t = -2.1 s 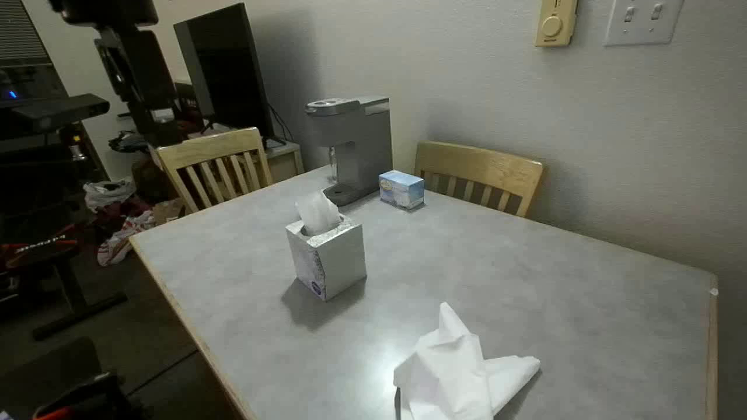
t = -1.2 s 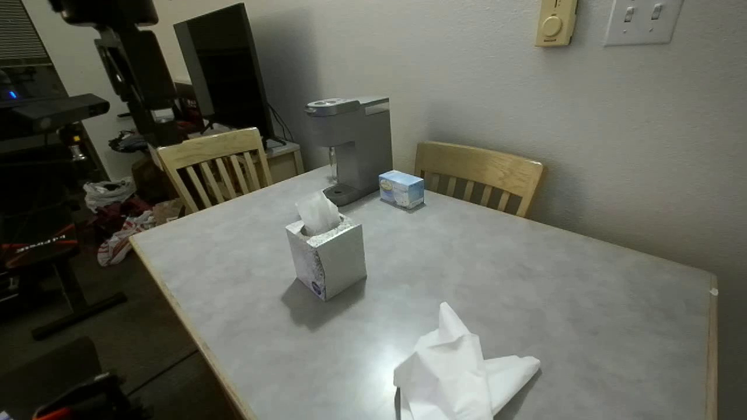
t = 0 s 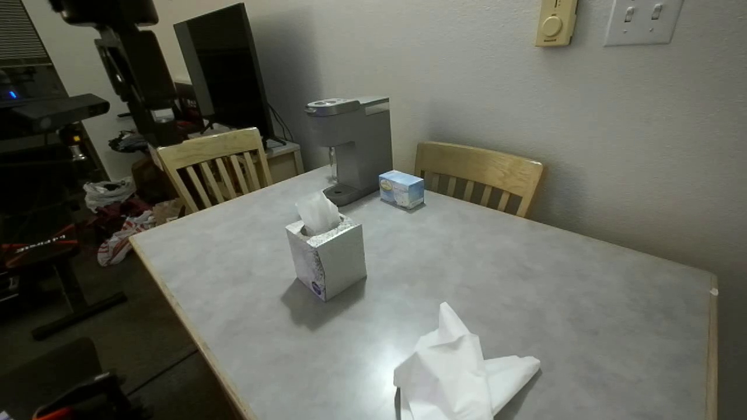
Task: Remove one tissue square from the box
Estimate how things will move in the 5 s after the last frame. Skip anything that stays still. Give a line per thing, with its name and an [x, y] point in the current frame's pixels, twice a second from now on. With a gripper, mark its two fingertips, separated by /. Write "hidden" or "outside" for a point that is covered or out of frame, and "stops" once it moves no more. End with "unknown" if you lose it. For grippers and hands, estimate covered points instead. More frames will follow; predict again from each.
gripper: [173, 141]/[151, 131] [243, 123]/[207, 118] [320, 119]/[271, 114] [329, 132]/[279, 124] [326, 130]/[277, 122] [339, 138]/[295, 142] [342, 161]/[303, 165] [353, 174]/[320, 176] [332, 191]/[308, 183] [316, 193]/[290, 178] [321, 193]/[289, 181]

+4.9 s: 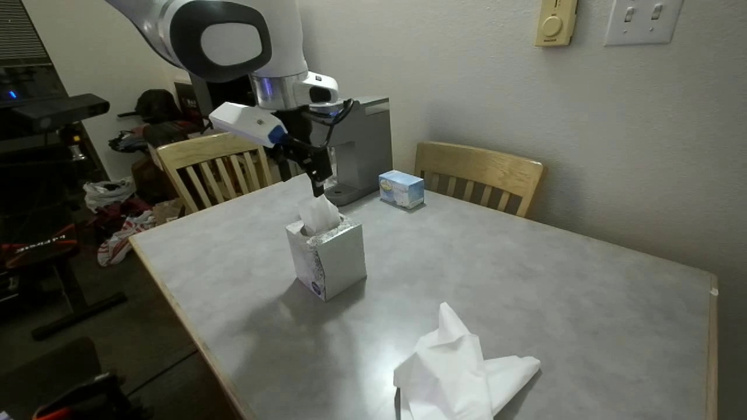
white tissue: [319, 215] [319, 215] [319, 215] [320, 215] [321, 208] [320, 195] [324, 147] [357, 110] [399, 130] [442, 163] [468, 243]
gripper: [319, 193]/[288, 180] [326, 198]/[292, 189] [328, 214]/[295, 204] [322, 212]/[305, 209] [313, 206]/[313, 206] [314, 160]/[314, 160] [318, 92]/[317, 92] [341, 47]/[340, 47] [383, 45]/[382, 45] [435, 96]/[434, 96] [460, 180]/[459, 180]

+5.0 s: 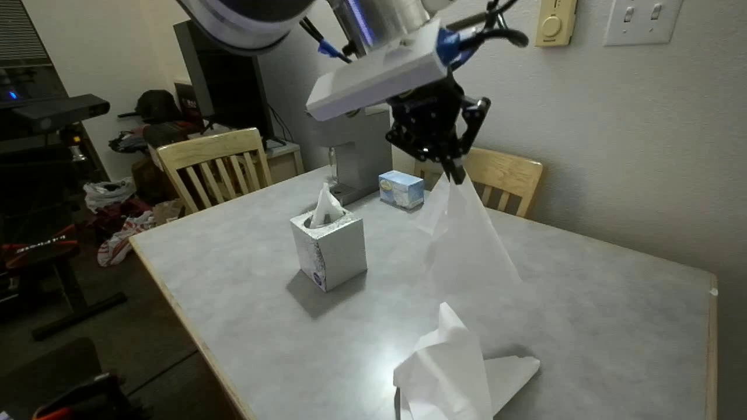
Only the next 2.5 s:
white tissue: [468, 243] [472, 315] [472, 332] [470, 339] [462, 330] [461, 331]
gripper: [460, 180]/[459, 180] [463, 255]/[462, 255] [447, 316]/[447, 316] [436, 327]/[418, 320] [451, 235]/[408, 229] [416, 136]/[373, 138]

